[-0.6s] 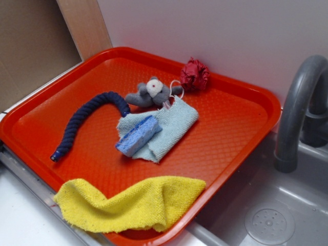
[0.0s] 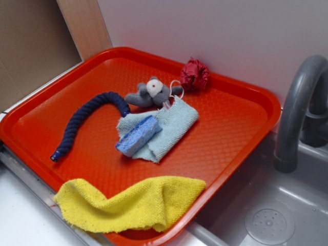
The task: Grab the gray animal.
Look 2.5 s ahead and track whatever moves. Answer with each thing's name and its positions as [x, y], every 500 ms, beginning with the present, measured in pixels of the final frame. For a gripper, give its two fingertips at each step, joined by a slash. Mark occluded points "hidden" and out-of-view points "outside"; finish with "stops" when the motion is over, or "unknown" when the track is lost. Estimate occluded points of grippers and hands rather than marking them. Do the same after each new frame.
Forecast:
gray plush animal: [153, 95] [153, 95] [153, 95] [153, 95] [155, 94] [139, 84]
robot's right gripper: outside [41, 14]/[47, 32] [117, 50]/[116, 71] [152, 82]/[149, 105] [159, 93]/[159, 113] [147, 95]/[150, 111]

